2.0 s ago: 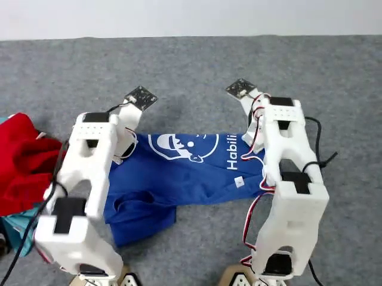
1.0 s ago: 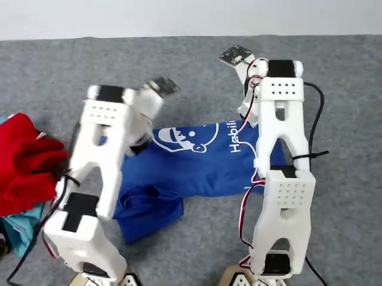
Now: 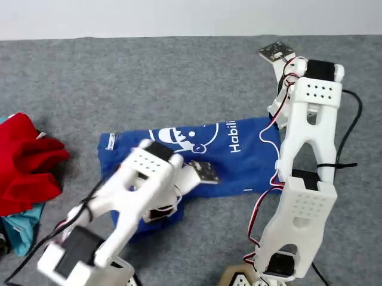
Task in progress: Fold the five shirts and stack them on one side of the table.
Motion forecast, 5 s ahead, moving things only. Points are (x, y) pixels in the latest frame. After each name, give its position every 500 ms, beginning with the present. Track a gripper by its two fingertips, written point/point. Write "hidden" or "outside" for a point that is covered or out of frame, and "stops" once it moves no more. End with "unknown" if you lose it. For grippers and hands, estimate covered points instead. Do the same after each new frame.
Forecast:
left gripper: (150, 213)/(155, 224) (123, 182)/(133, 190) (91, 189)/(102, 193) (78, 192)/(89, 195) (78, 193)/(89, 196) (78, 193)/(90, 196) (79, 194)/(90, 197) (79, 194)/(91, 197) (88, 196)/(98, 200) stops
right gripper: (285, 122)/(273, 127) (286, 120)/(275, 125) (274, 129)/(262, 133) (269, 132)/(256, 136) (269, 132)/(257, 135) (271, 132)/(259, 135) (276, 132)/(264, 135) (280, 132)/(268, 134) (277, 133)/(273, 134) (278, 121)/(275, 122) (272, 121)/(268, 122)

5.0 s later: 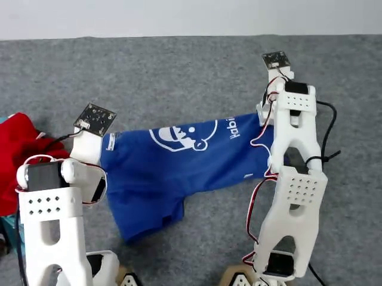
blue printed T-shirt: (185, 165) (186, 165) (186, 165) (187, 164) (187, 164) (187, 164) (187, 164) (188, 163) (190, 160) (193, 157) (195, 154)
left gripper: (88, 196)/(98, 200) (88, 193)/(99, 197) (89, 190)/(99, 195) (90, 190)/(101, 194) (97, 197)/(108, 203) (116, 207)/(124, 215) (142, 219)/(148, 231) (150, 218)/(154, 227) (151, 201)/(154, 206) (150, 182)/(152, 186) (148, 162)/(151, 166)
right gripper: (272, 121)/(268, 122) (271, 121)/(266, 122) (270, 121)/(265, 122) (269, 119)/(263, 121) (269, 114)/(260, 116) (289, 121)/(279, 122) (323, 137)/(313, 135) (330, 139)/(319, 137) stops

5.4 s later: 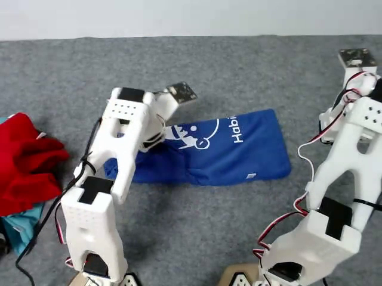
blue printed T-shirt: (198, 152) (198, 152) (198, 152) (198, 152) (198, 152) (205, 153) (216, 154) (226, 153) (213, 151) (199, 153) (191, 155)
left gripper: (146, 147)/(149, 150) (130, 142)/(135, 146) (105, 151)/(112, 155) (76, 169)/(83, 172) (46, 187)/(54, 189) (35, 194)/(43, 196) (35, 194)/(43, 196) (35, 194)/(43, 196) (35, 194)/(43, 196) (38, 196)/(46, 197) (40, 197)/(48, 198)
right gripper: (330, 140)/(319, 138) (330, 140)/(319, 138) (316, 139)/(307, 137) (293, 137)/(286, 136) (271, 134)/(265, 135) (269, 135)/(265, 136) (282, 139)/(279, 139) (272, 132)/(269, 133) (227, 126)/(224, 127) (189, 139)/(185, 141) (164, 151)/(160, 155)

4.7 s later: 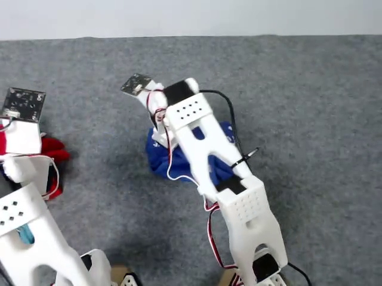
blue printed T-shirt: (194, 154) (190, 156) (189, 160) stops
right gripper: (173, 144)/(170, 147) (169, 148)/(163, 153) (184, 136)/(175, 144) (181, 153)/(173, 161) (178, 169)/(171, 178) (162, 185)/(156, 194) (163, 182)/(158, 190) (167, 181)/(160, 189) (163, 184)/(157, 192) stops

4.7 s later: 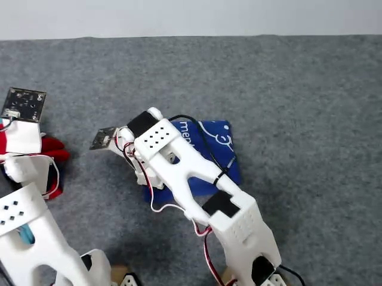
blue printed T-shirt: (189, 160) (189, 161) (189, 162) (189, 164) (189, 163) (189, 162) (189, 161) (190, 161) (191, 161) (197, 165) (234, 157)
right gripper: (164, 180)/(158, 188) (160, 186)/(156, 191) (159, 188)/(155, 193) (158, 190)/(154, 196) (173, 177)/(167, 182) (193, 160)/(184, 165) (204, 150)/(193, 155) (208, 147)/(201, 150) (209, 147)/(205, 148) (219, 149)/(215, 151) (256, 139)/(253, 141)

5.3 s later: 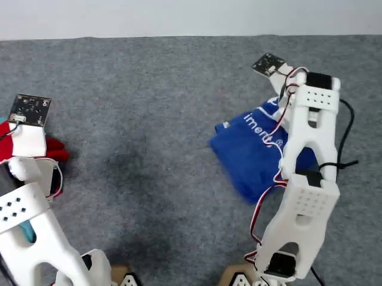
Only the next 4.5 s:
right gripper: (286, 127)/(283, 129) (285, 123)/(278, 126) (274, 122)/(265, 125) (249, 126)/(238, 128) (229, 130)/(216, 132) (225, 133)/(213, 135) (223, 135)/(211, 137) (224, 135)/(213, 137) (224, 136)/(216, 138) (234, 123)/(224, 125)

